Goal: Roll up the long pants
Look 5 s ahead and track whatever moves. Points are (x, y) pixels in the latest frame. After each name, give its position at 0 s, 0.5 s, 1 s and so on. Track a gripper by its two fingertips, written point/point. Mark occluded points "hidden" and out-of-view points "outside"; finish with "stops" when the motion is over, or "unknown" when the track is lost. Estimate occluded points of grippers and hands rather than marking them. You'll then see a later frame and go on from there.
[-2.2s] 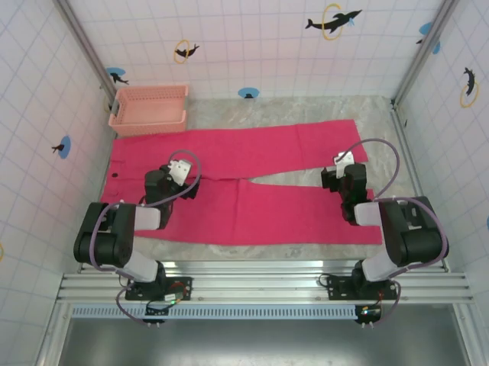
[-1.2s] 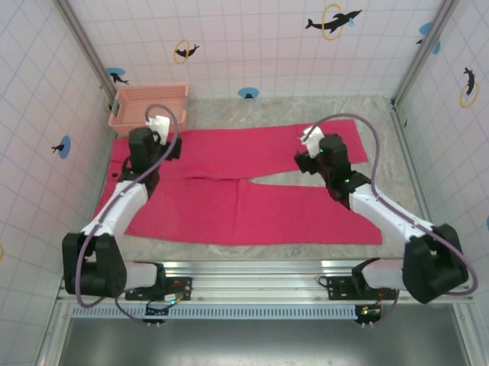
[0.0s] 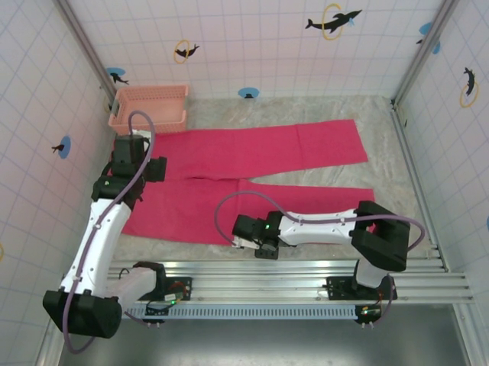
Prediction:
pink long pants: (235, 185) (235, 185) (235, 185) (235, 185) (235, 184) (235, 182) (235, 179) (236, 177) (237, 174) (238, 164) (237, 157)
robot's left gripper: (126, 156)/(158, 161) (131, 161)/(161, 168) (152, 175)/(176, 190) (152, 169)/(178, 185) (153, 168)/(178, 185) (165, 180)/(183, 202) (171, 196)/(187, 219) (175, 203)/(188, 226) (176, 190)/(176, 190) (178, 138)/(178, 138) (180, 128)/(184, 135)
robot's right gripper: (265, 251)/(266, 237) (268, 240)/(268, 240) (266, 236)/(268, 226) (263, 250)/(265, 241) (265, 237)/(265, 237) (260, 191)/(260, 191) (260, 187)/(260, 187) (261, 181)/(261, 181) (268, 176)/(268, 176) (268, 150)/(268, 150) (266, 132)/(267, 132)

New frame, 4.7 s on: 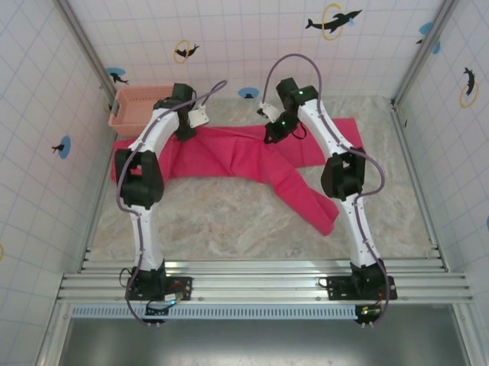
robot's left gripper: (183, 132)/(183, 132) (176, 131)/(189, 149) (154, 129)/(176, 141) (148, 149)/(171, 162) (150, 146)/(172, 159) (148, 150)/(171, 162) (148, 150)/(170, 162) (140, 129)/(162, 142) (136, 143)/(158, 157) (147, 183)/(164, 203) (152, 189)/(164, 204)
robot's right gripper: (266, 142)/(266, 142) (262, 118)/(271, 114) (322, 144)/(335, 142) (333, 205)/(346, 206) (334, 199)/(346, 202) (335, 198)/(341, 199) (347, 180)/(347, 180) (366, 121)/(366, 121) (352, 118)/(352, 118) (347, 118)/(347, 118) (343, 116)/(343, 116)

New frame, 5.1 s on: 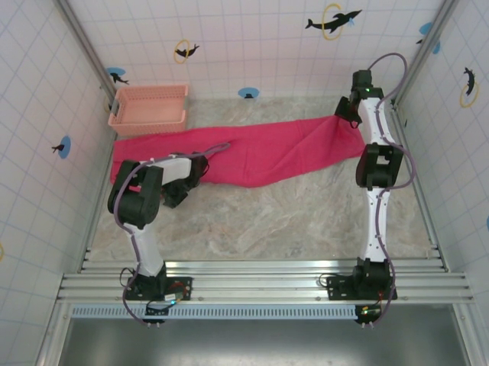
pink long pants: (232, 155) (232, 155) (232, 155) (231, 153) (228, 153) (225, 145) (228, 149) (228, 149) (228, 149) (228, 149) (248, 157)
robot's left gripper: (152, 191)/(163, 203) (157, 193)/(159, 196) (150, 185)/(150, 185) (122, 141)/(122, 141) (122, 131)/(122, 131) (116, 125)/(116, 125) (112, 127)/(130, 131) (135, 123)/(160, 124) (177, 142)/(201, 144) (200, 152)/(223, 156) (229, 160)/(253, 161)
robot's right gripper: (343, 115)/(343, 116) (340, 115)/(340, 115) (335, 122)/(335, 122) (335, 121)/(336, 121) (341, 116)/(341, 116) (351, 118)/(351, 118) (349, 111)/(360, 117) (359, 144)/(372, 150) (355, 151)/(366, 159) (356, 147)/(356, 148) (389, 137)/(391, 138)

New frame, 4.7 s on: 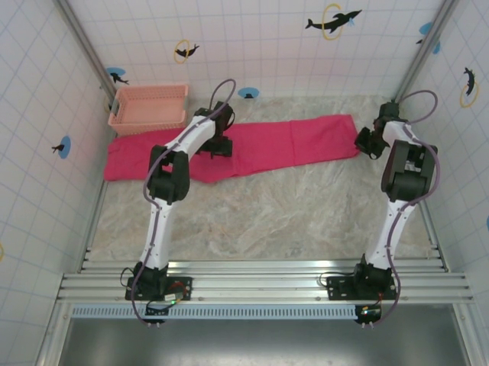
pink long pants: (228, 149) (259, 160) (275, 166) (257, 167) (240, 171) (234, 175) (232, 177) (232, 177) (236, 176) (246, 173) (256, 169)
robot's left gripper: (201, 154)/(225, 156) (250, 167)/(274, 168) (248, 153)/(272, 148) (144, 176)/(169, 164) (137, 189)/(162, 176) (135, 185)/(160, 173) (151, 187)/(178, 180) (172, 182)/(197, 179) (179, 179)/(203, 176) (224, 156)/(247, 151) (258, 140)/(277, 129)
robot's right gripper: (358, 147)/(359, 148) (400, 133)/(402, 134) (377, 110)/(379, 111) (266, 122)/(267, 122) (195, 147)/(197, 147) (172, 174)/(180, 173) (270, 114)/(282, 113) (288, 162)/(300, 161) (285, 159)/(289, 158) (307, 182)/(307, 182) (273, 221)/(282, 220)

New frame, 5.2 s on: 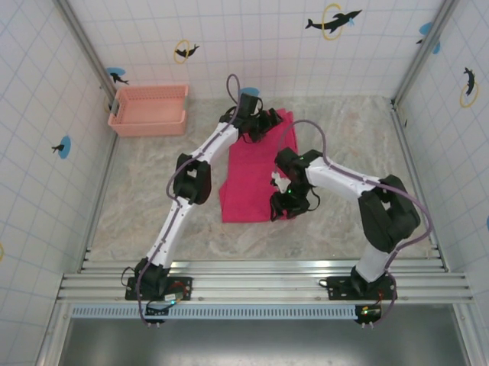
pink long pants: (259, 169) (259, 169) (259, 169) (257, 168) (255, 165) (254, 162) stops
robot's left gripper: (266, 135)/(282, 123) (243, 128)/(258, 116) (207, 135)/(229, 135) (194, 167)/(218, 170) (197, 165)/(220, 173) (213, 169)/(232, 180) (223, 174)/(240, 183) (228, 175)/(245, 183) (229, 173)/(246, 181) (227, 173)/(244, 181) (225, 172)/(242, 179)
robot's right gripper: (272, 220)/(287, 218) (284, 222)/(290, 206) (281, 229)/(281, 215) (274, 216)/(274, 216) (264, 208)/(264, 207) (261, 193)/(261, 193) (260, 187)/(260, 187) (271, 175)/(275, 174) (265, 202)/(268, 191) (264, 197)/(266, 185) (262, 197)/(262, 188)

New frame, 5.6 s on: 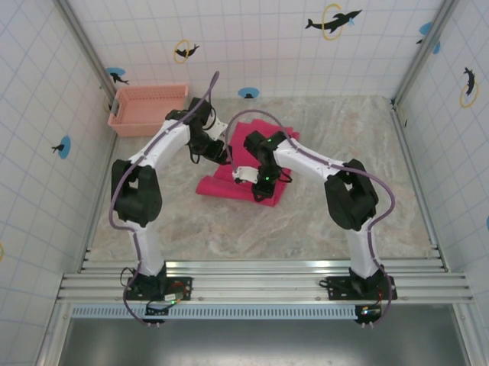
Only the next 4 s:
pink long pants: (253, 163) (260, 162) (266, 160) (267, 160) (271, 159) (277, 158) stops
robot's left gripper: (211, 155)/(231, 163) (206, 158)/(227, 167) (216, 160)/(235, 171) (231, 159)/(248, 171) (234, 153)/(246, 172) (244, 153)/(256, 171) stops
robot's right gripper: (258, 200)/(258, 198) (259, 197)/(261, 198) (268, 182)/(269, 182) (268, 183)/(269, 184) (269, 182)/(270, 183) (275, 181)/(279, 183) (286, 182)/(296, 172) (269, 205)/(275, 190) (276, 197)/(279, 183)

